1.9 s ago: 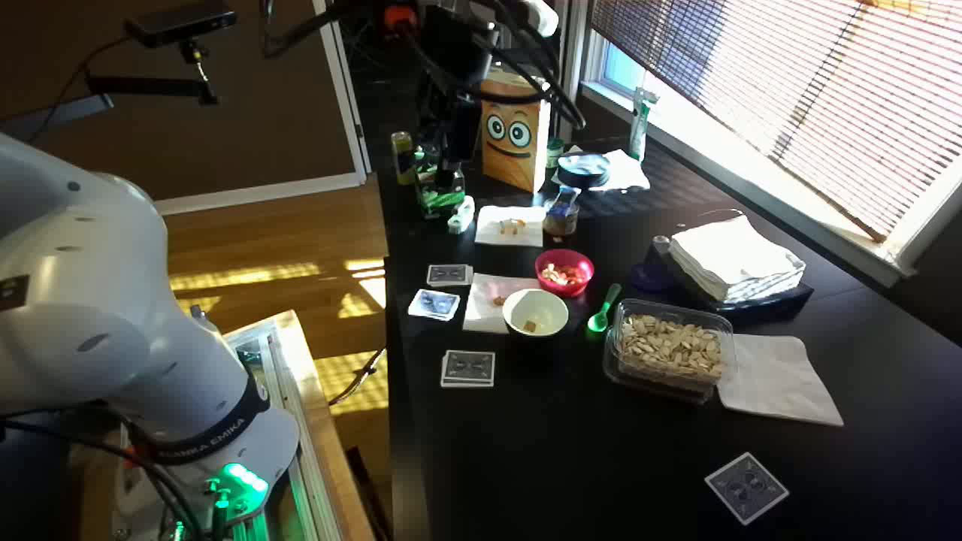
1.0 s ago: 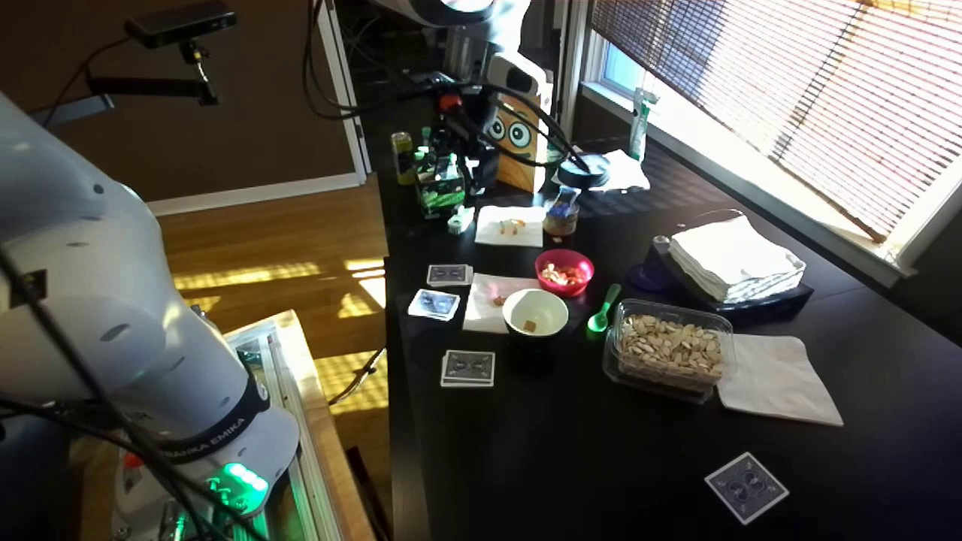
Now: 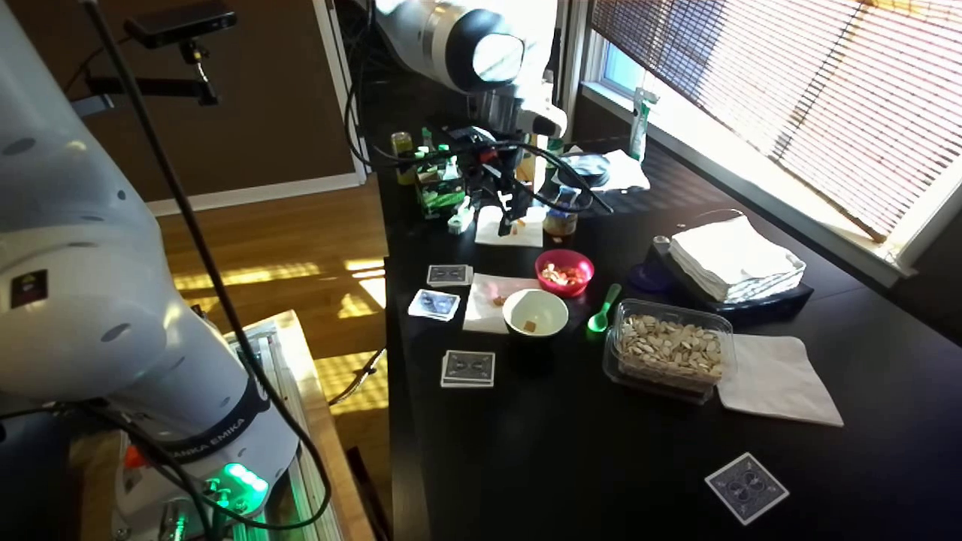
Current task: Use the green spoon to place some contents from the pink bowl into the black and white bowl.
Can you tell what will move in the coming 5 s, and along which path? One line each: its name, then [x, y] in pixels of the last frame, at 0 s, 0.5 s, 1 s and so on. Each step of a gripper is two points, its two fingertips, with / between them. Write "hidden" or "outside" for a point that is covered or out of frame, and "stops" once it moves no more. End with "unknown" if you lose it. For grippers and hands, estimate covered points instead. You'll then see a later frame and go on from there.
gripper: [505, 234]/[477, 210] [549, 256]/[522, 231] [566, 264]/[540, 239] [570, 266]/[544, 241] [579, 280]/[552, 255] [591, 280]/[564, 255] [601, 281]/[572, 258] [601, 284]/[584, 271] [596, 279]/[594, 278] [596, 275]/[595, 274] [586, 272]/[584, 271]

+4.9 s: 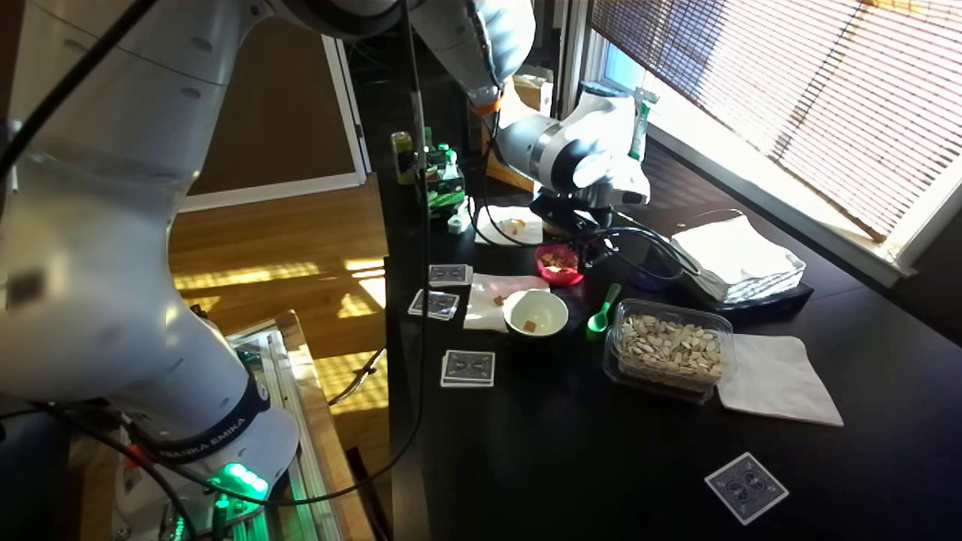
green spoon: [603, 310] [603, 310] [603, 310] [603, 310] [603, 310] [603, 310] [603, 310] [603, 310] [604, 307] [608, 294] [607, 257]
gripper: [586, 273]/[584, 272] [590, 274]/[578, 266] [619, 276]/[590, 257] [624, 277]/[592, 257] [649, 293]/[610, 274] [642, 304]/[603, 285] [636, 307]/[601, 291] [626, 311]/[603, 301] [619, 306]/[611, 302] [620, 295]/[612, 292] [624, 251]/[616, 247]

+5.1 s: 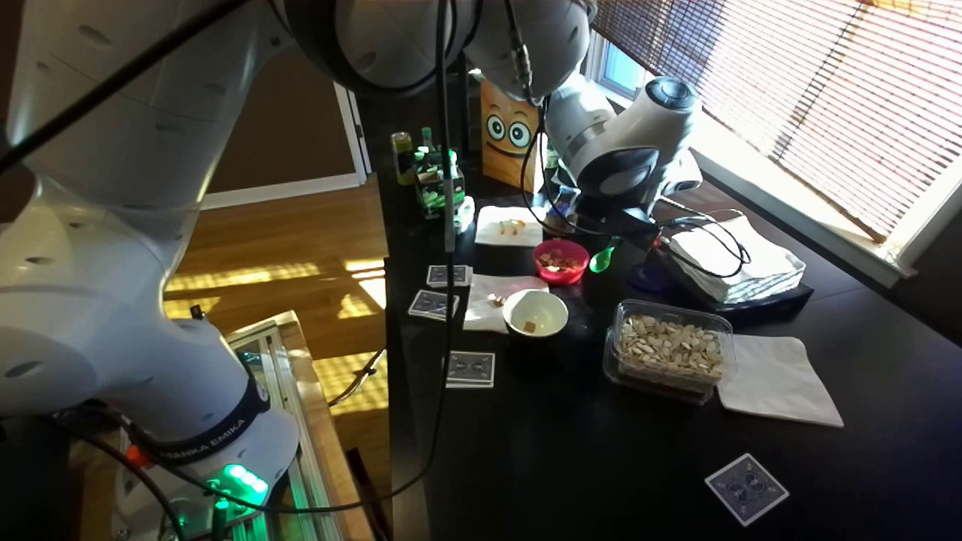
green spoon: [607, 251] [578, 228] [568, 230] [565, 231] [563, 230] hidden hidden hidden hidden hidden hidden
gripper: [623, 244]/[615, 240] [593, 216]/[586, 212] [583, 217]/[576, 213] [583, 216]/[576, 212] [585, 206]/[578, 202] [582, 214]/[575, 211] [572, 216]/[564, 213] [568, 220]/[561, 218] stops

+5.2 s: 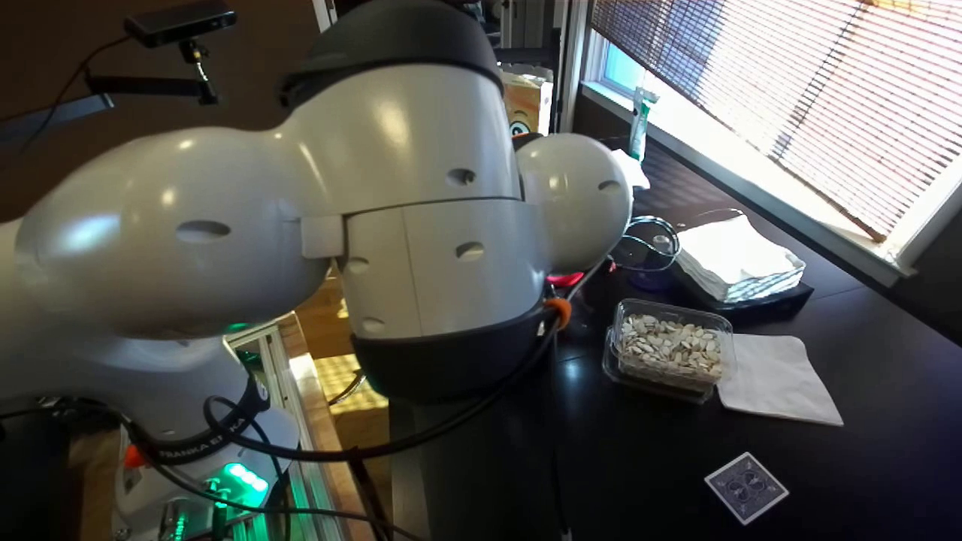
gripper: [570, 223]/[562, 222] [572, 231]/[564, 230] [572, 235]/[564, 234] [578, 239]/[570, 238] [573, 231]/[565, 230] [570, 223]/[561, 221] [573, 232]/[565, 231] [581, 240]/[573, 238] stops

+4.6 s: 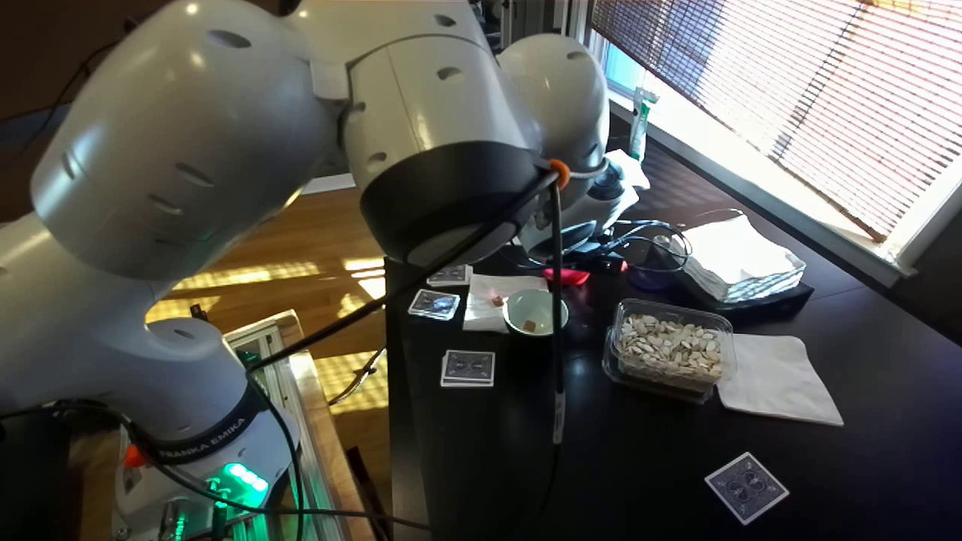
gripper: [581, 243]/[573, 242] [583, 245]/[575, 245] [582, 242]/[574, 242] [582, 246]/[574, 245] [583, 247]/[575, 246] [585, 246]/[577, 245] [588, 242]/[580, 242] [594, 227]/[586, 226] [596, 225]/[587, 224] [587, 232]/[579, 229] [581, 232]/[572, 228]

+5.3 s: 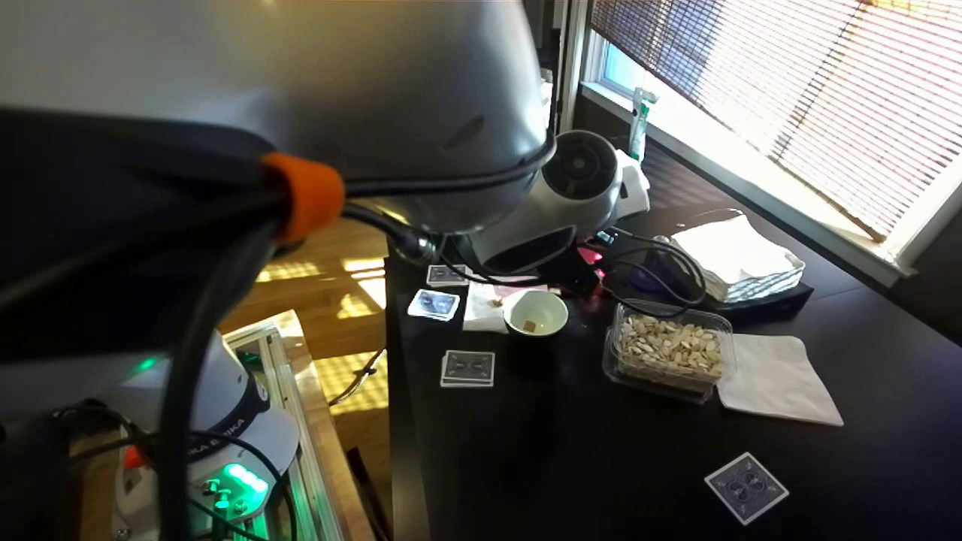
green spoon: hidden hidden hidden hidden hidden [581, 214] [579, 212] [574, 209] [574, 204] [579, 197] [568, 180]
gripper: [581, 238]/[572, 233] [579, 236]/[570, 232] [579, 240]/[571, 235] [577, 239]/[569, 233] [577, 234]/[569, 228] [581, 231]/[573, 226] [580, 229]/[571, 224] [572, 225]/[563, 220] [570, 221]/[562, 215] [575, 215]/[568, 208] [568, 203]/[560, 198]

